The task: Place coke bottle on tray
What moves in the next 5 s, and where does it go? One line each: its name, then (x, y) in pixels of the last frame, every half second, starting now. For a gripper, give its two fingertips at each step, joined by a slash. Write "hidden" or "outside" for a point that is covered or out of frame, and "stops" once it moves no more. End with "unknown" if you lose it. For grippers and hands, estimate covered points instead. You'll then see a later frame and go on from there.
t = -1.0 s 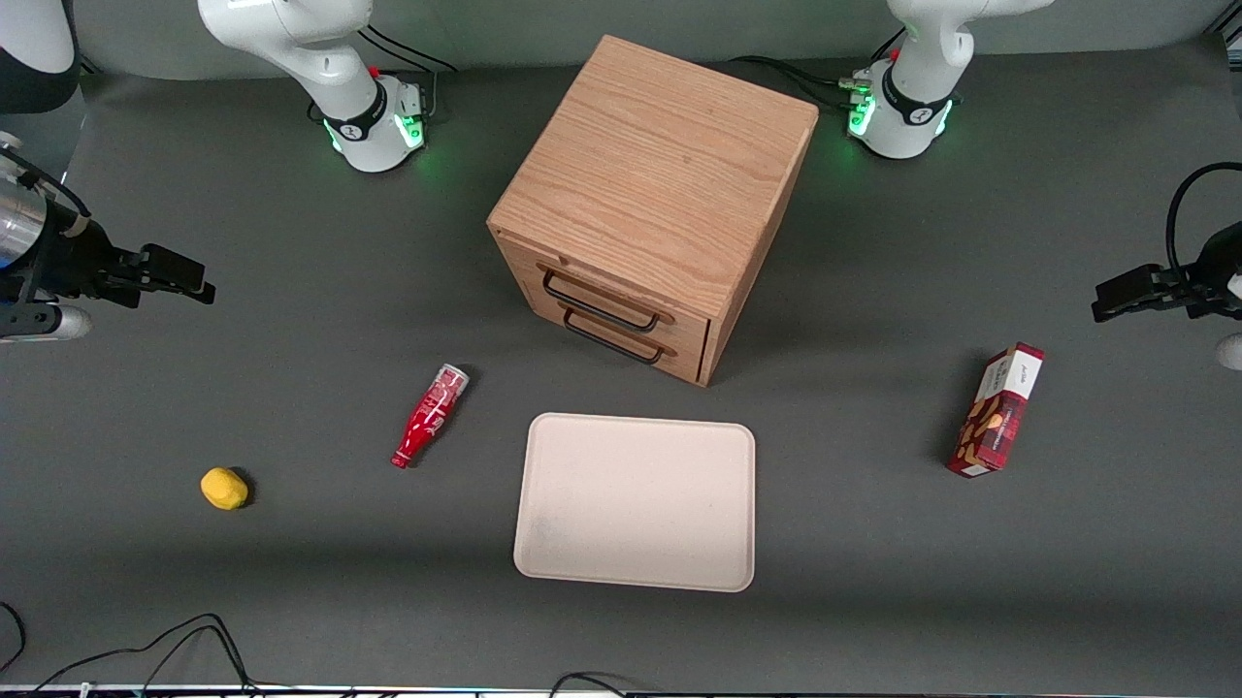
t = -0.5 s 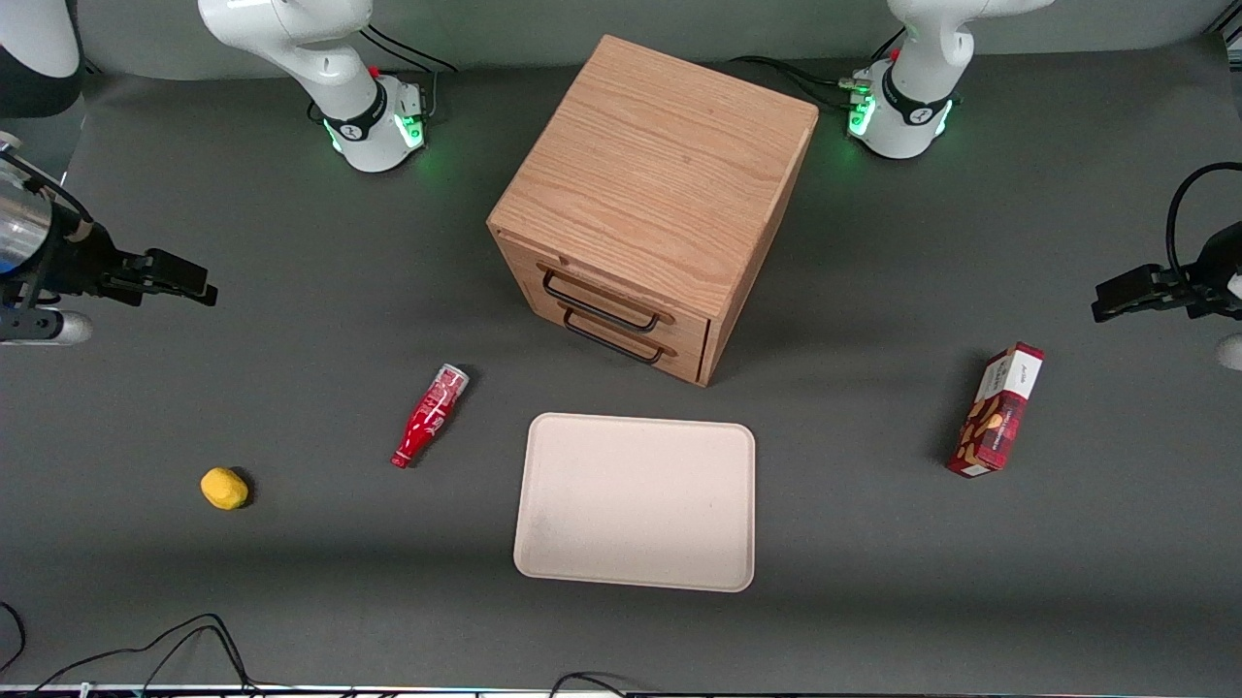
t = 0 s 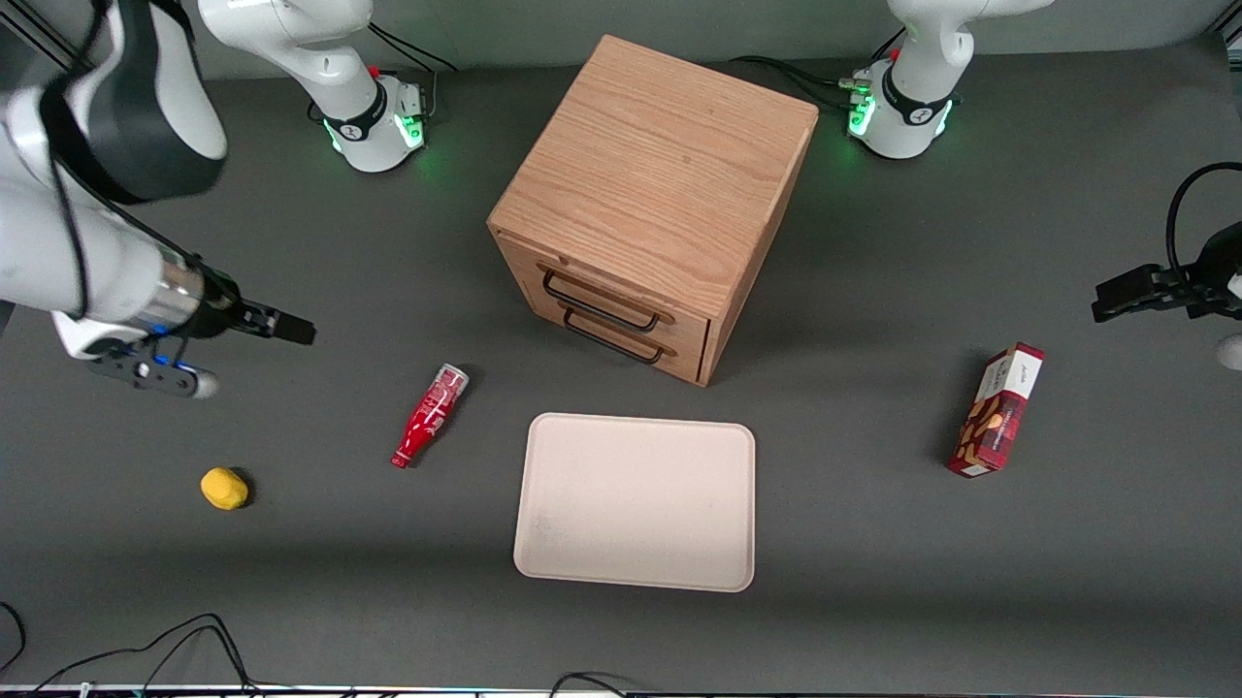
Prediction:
red coke bottle: (431, 413) (431, 413) (431, 413) (431, 413) (431, 413) (431, 413) (431, 413) (393, 398) (329, 380) (280, 378) (403, 437)
gripper: (251, 321)/(312, 337) (357, 377)/(402, 407) (393, 406)/(433, 438) (404, 394)/(443, 424) (413, 396)/(452, 424) (417, 399)/(453, 425) (425, 406)/(447, 422) (402, 399)/(426, 417) (302, 353)/(335, 370) (242, 352)/(280, 367) (393, 424)/(431, 432)

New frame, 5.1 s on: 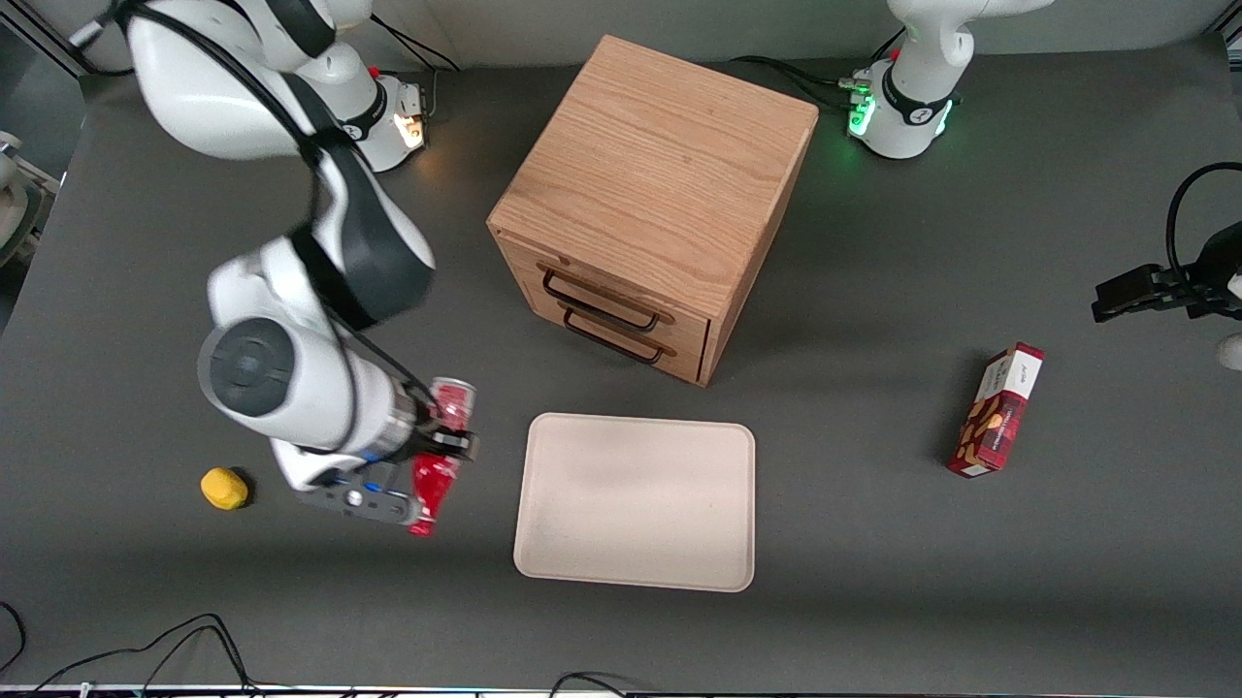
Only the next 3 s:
red coke bottle: (441, 454) (531, 500) (537, 499) (546, 495) stops
gripper: (427, 443)/(464, 451) (519, 490)/(551, 494) (524, 491)/(555, 494) (533, 489)/(563, 492) (523, 490)/(573, 494) (492, 486)/(546, 492) (347, 445)/(408, 453)

